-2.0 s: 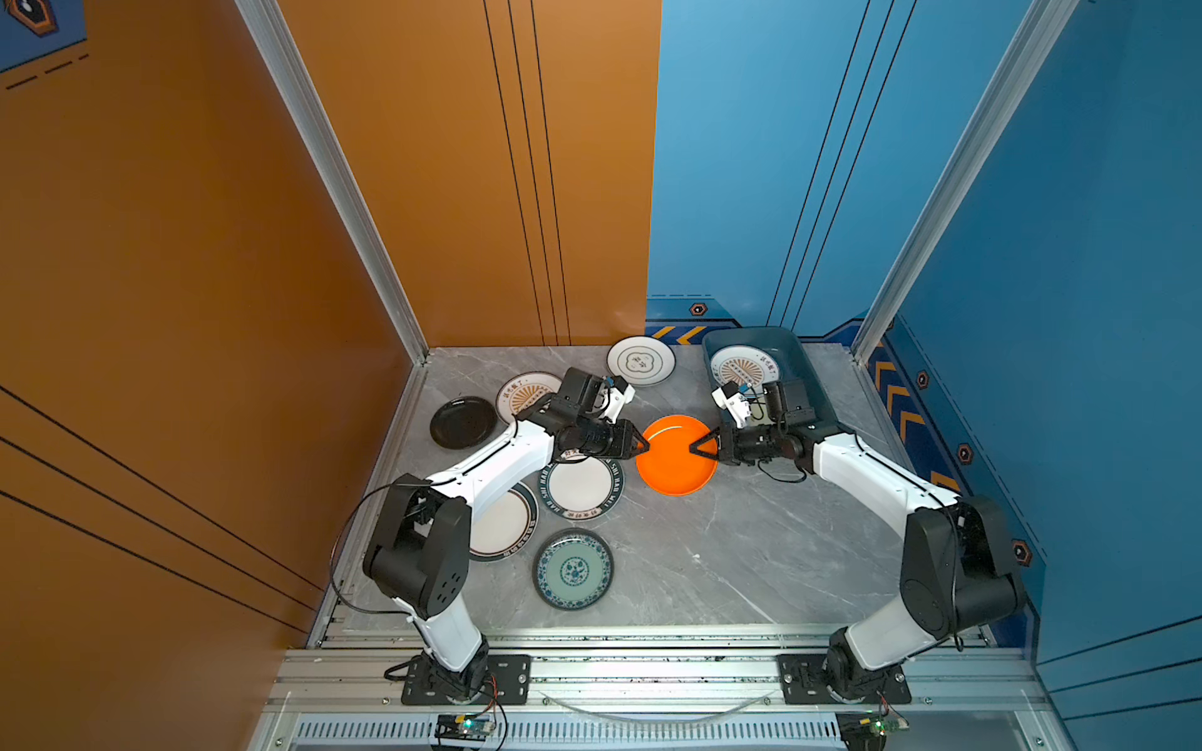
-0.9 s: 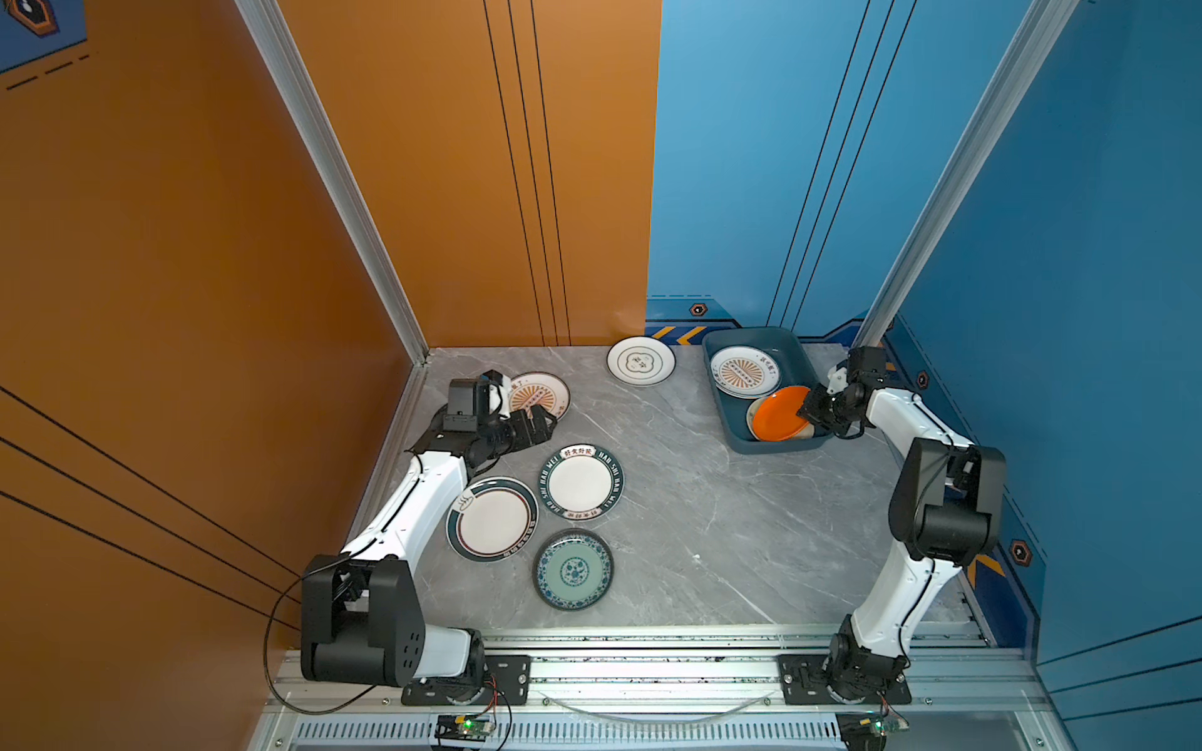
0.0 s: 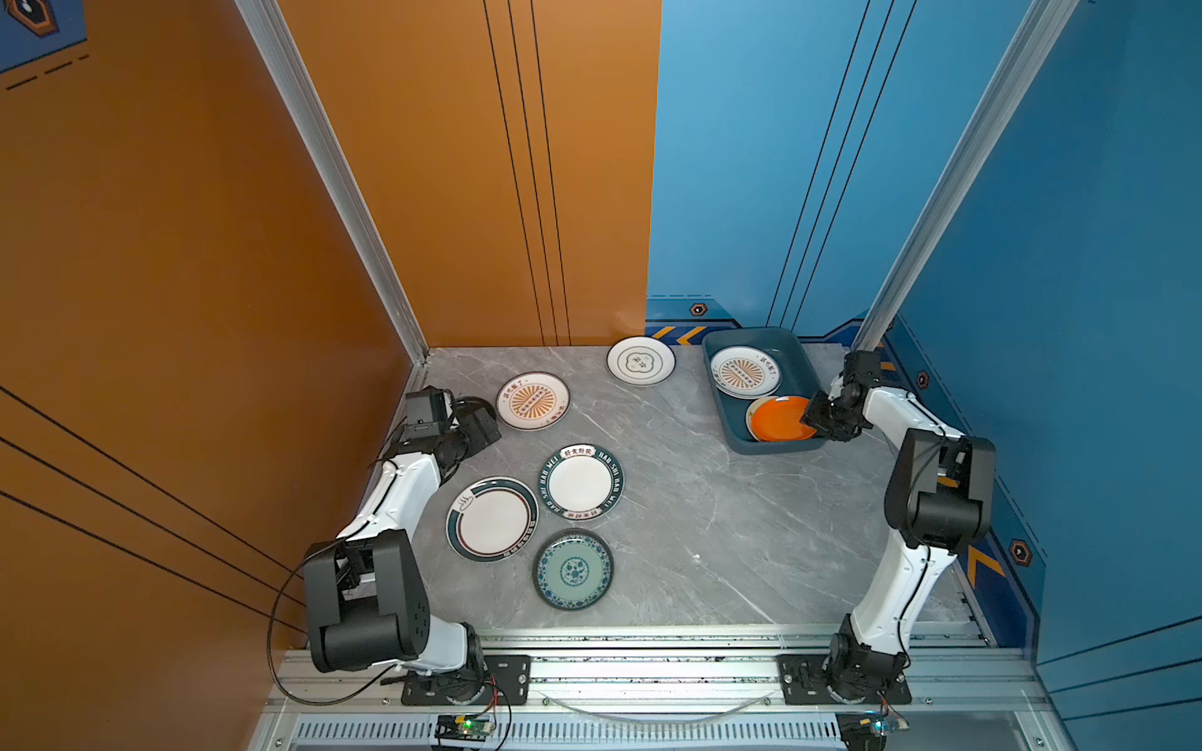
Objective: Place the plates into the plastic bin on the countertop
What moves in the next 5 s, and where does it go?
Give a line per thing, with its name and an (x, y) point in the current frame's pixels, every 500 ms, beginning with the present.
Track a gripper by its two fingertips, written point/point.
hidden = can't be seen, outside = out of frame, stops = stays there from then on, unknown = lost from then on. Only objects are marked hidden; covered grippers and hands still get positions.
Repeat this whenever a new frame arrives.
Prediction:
black plate: (464, 422) (464, 422) (464, 422) (464, 422) (464, 422) (469, 416) (475, 416) (478, 414) (522, 406) (569, 406) (585, 408)
robot's left gripper: (458, 448)/(495, 425) (455, 448)/(493, 425) (437, 454)/(474, 428) (422, 465)/(448, 436) (430, 444)/(447, 423) (444, 432)/(448, 428) (451, 430)/(452, 429) (452, 445)/(453, 443) (493, 409)/(495, 408) (543, 413)/(544, 412) (549, 413)/(551, 412)
robot's right gripper: (802, 421)/(815, 429) (814, 419)/(833, 427) (803, 383)/(824, 389) (788, 377)/(808, 382) (780, 386)/(799, 391) (778, 388)/(797, 392) (770, 390)/(788, 394) (729, 390)/(754, 396) (641, 398)/(660, 406) (617, 396)/(632, 404) (617, 401)/(633, 410)

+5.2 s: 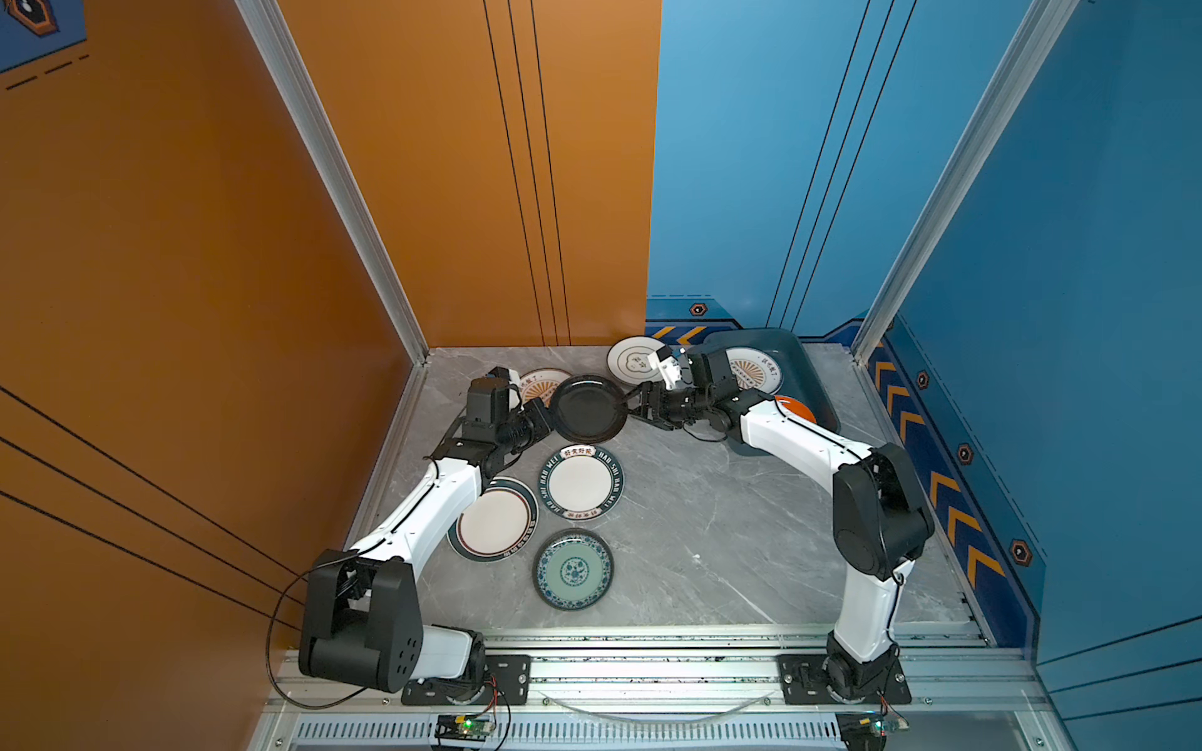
black plate: (588, 409) (599, 408) (635, 398) (741, 387) (777, 413) (785, 420) stops
robot's left gripper: (554, 414)/(556, 413) (568, 415)/(569, 414) (568, 418)/(580, 411) (546, 427)/(581, 410) (534, 426)/(568, 408) (526, 428)/(559, 409) (524, 430)/(557, 410) (519, 435)/(553, 415) (508, 423)/(540, 402) (510, 428)/(539, 406) (517, 414)/(532, 401)
robot's right gripper: (615, 406)/(631, 414) (606, 407)/(615, 413) (618, 406)/(620, 407) (764, 380)/(767, 383) (779, 417)/(783, 420) (791, 423)/(795, 426) (802, 425)/(814, 434) (813, 421)/(829, 431) (817, 420)/(834, 429) (785, 401)/(803, 408) (776, 405)/(793, 412)

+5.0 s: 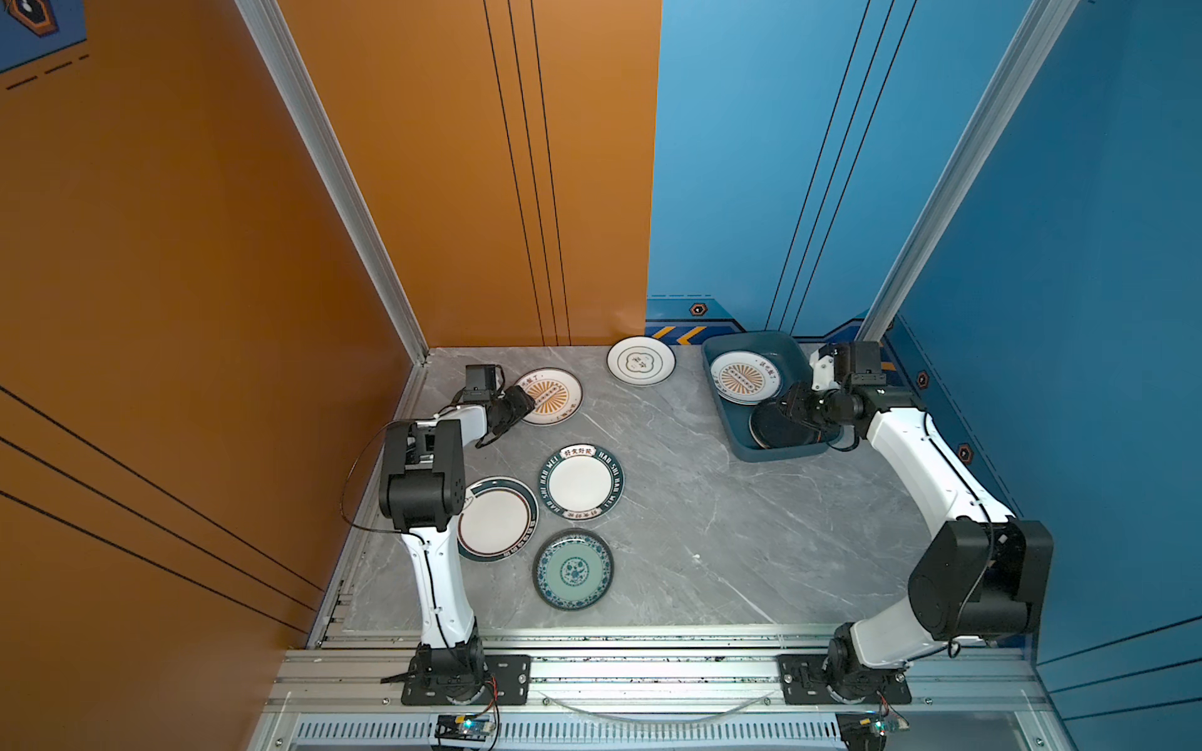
white plate with orange sunburst: (547, 396) (554, 392) (554, 394) (558, 400) (573, 387) (596, 396) (602, 394) (653, 377) (736, 357) (764, 370) (759, 372)
robot's left gripper: (516, 414)/(533, 401) (522, 404)/(523, 403) (524, 407)/(525, 406) (524, 408)/(525, 407) (535, 395)/(536, 394) (556, 401)/(558, 400) (562, 401)/(564, 400) (559, 404)/(581, 388) (566, 391)/(594, 372) (588, 385)/(615, 367) (597, 385)/(624, 368)
robot's right gripper: (777, 404)/(794, 411) (773, 404)/(790, 411) (741, 402)/(760, 410) (658, 403)/(678, 413) (626, 388)/(642, 404) (612, 380)/(624, 396) (612, 390)/(615, 394) (640, 386)/(642, 388) (779, 346)/(781, 349) (781, 367)/(783, 369) (776, 369)/(778, 371)

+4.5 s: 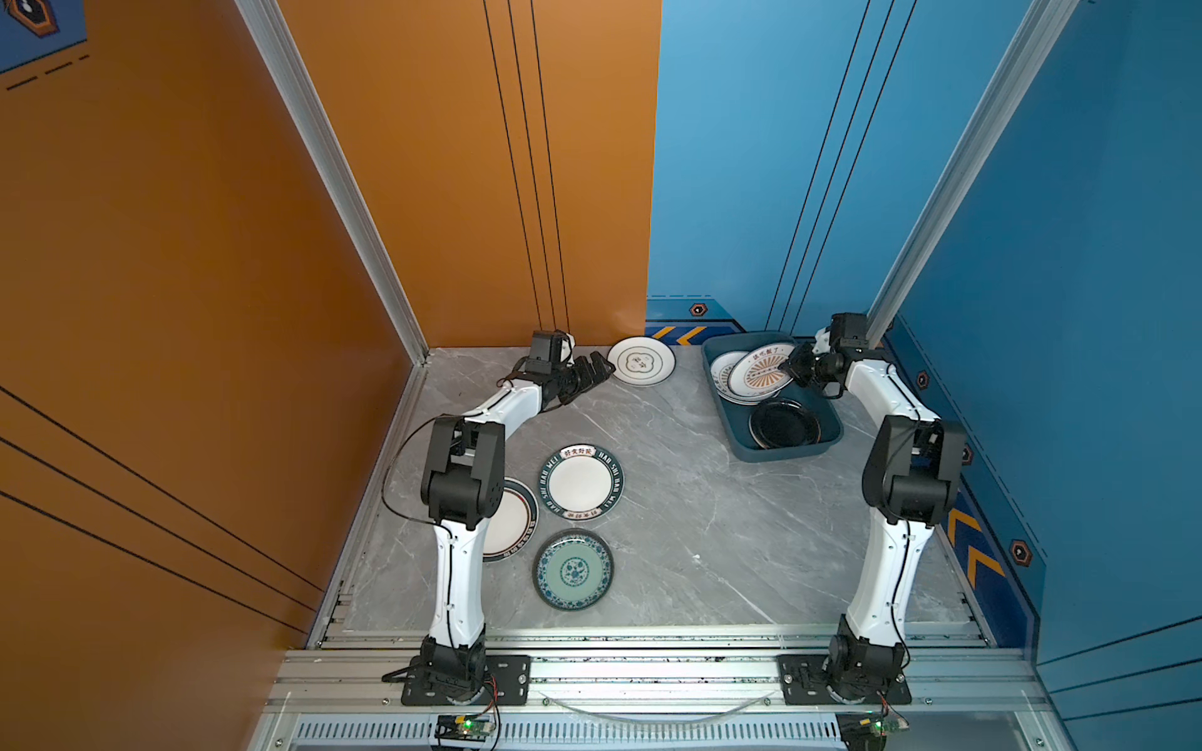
white plate with thin dark rings: (640, 360) (640, 360) (640, 360) (640, 360) (641, 360) (645, 361) (652, 364) (648, 377) (623, 396) (632, 384) (645, 388)
robot's left gripper: (588, 385)/(615, 367) (597, 385)/(624, 368) (606, 381)/(629, 366) (608, 378)/(628, 365) (612, 373)/(628, 363) (618, 373)/(622, 370) (623, 368)/(623, 368) (619, 381)/(620, 380) (588, 401)/(588, 400) (595, 387)/(595, 386) (607, 391)/(608, 390)
robot's right gripper: (781, 367)/(783, 369) (776, 369)/(778, 371) (766, 370)/(774, 378) (764, 377)/(781, 389) (769, 386)/(791, 396) (778, 373)/(801, 383) (788, 369)/(813, 380) (747, 391)/(771, 401) (690, 388)/(709, 398) (674, 385)/(689, 397) (662, 384)/(676, 396)

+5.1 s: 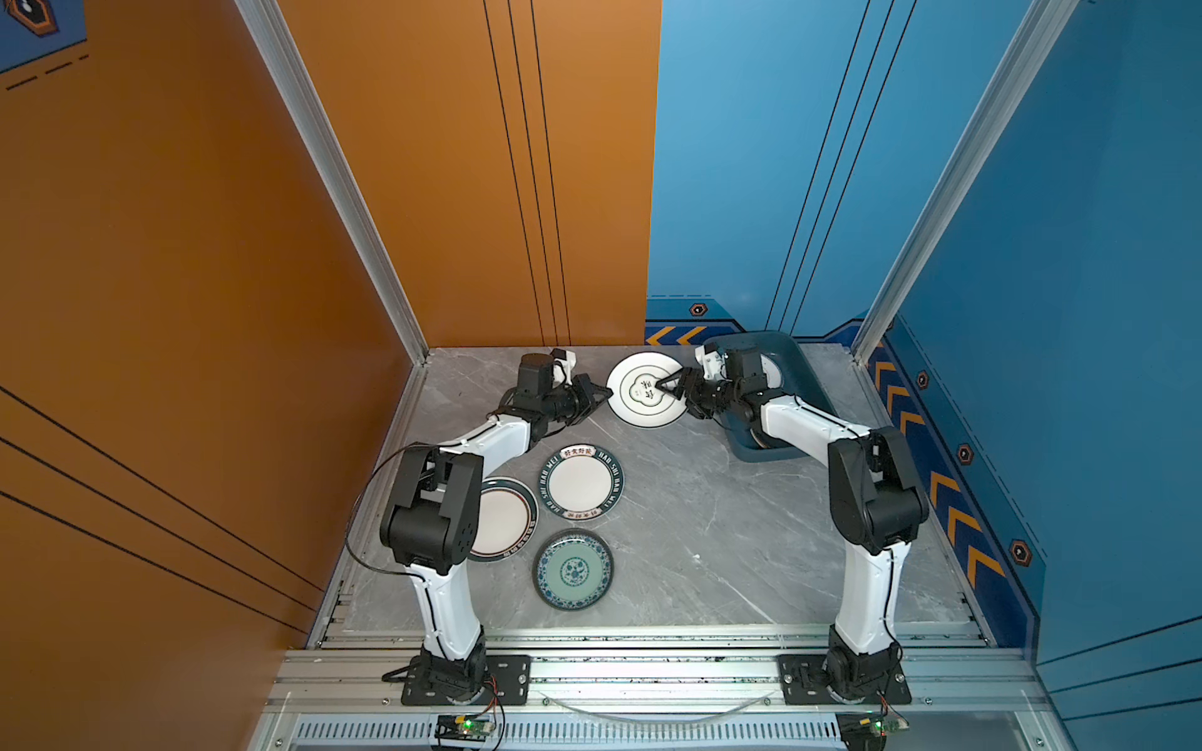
white plate with thin dark rings: (648, 389) (642, 381) (644, 387) (753, 359) (763, 360) (757, 367) (752, 374) stops
robot's left gripper: (611, 392)/(612, 391) (608, 389)/(609, 388) (607, 402)/(621, 390) (557, 404)/(590, 389) (515, 445)/(555, 430) (512, 463)/(551, 447) (514, 463)/(552, 446) (515, 462)/(554, 446) (516, 462)/(554, 446) (518, 468)/(557, 454) (531, 459)/(558, 452)
robot's right gripper: (656, 385)/(670, 398) (654, 381)/(657, 384) (658, 383)/(661, 385) (764, 358)/(766, 362) (777, 359)/(780, 362) (768, 369)/(771, 372) (762, 372)/(771, 382) (766, 371)/(780, 383) (766, 378)/(781, 389) (773, 372)/(792, 379) (779, 373)/(799, 381)

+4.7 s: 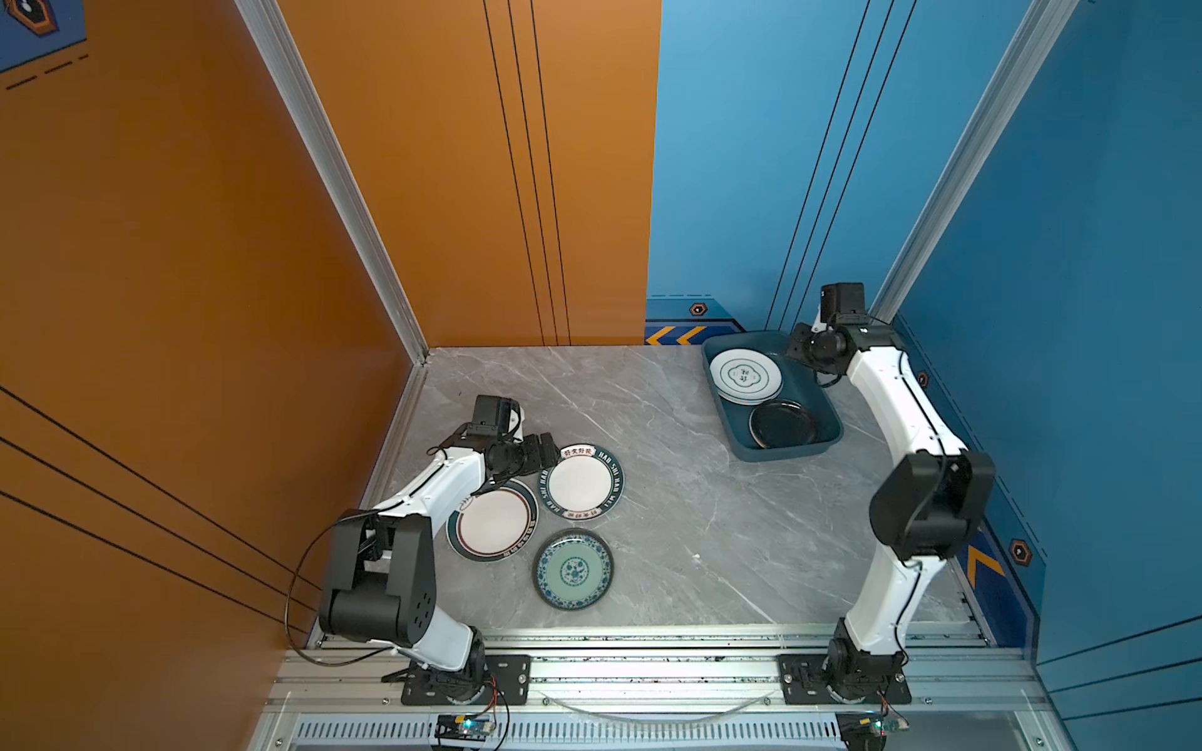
white plate with lettered green rim: (580, 481) (580, 481) (580, 481) (586, 481) (597, 476) (602, 469) (605, 453) (609, 449) (612, 447) (611, 442) (643, 416)
robot's left gripper: (522, 466)/(559, 454) (536, 460)/(559, 453) (535, 475)/(560, 468) (548, 480)/(559, 476) (562, 473)/(564, 473) (566, 461)/(568, 461) (567, 446)/(568, 445) (571, 441)/(572, 440) (574, 440)/(575, 439) (571, 439)/(572, 439) (548, 442)/(581, 430)
robot's right gripper: (788, 348)/(808, 356) (768, 402)/(788, 410) (732, 414)/(768, 428) (727, 409)/(761, 423) (716, 416)/(749, 430) (689, 429)/(717, 440) (665, 443)/(688, 453) (638, 451)/(659, 460) (625, 446)/(635, 454) (625, 436)/(626, 437) (648, 425)/(650, 426)

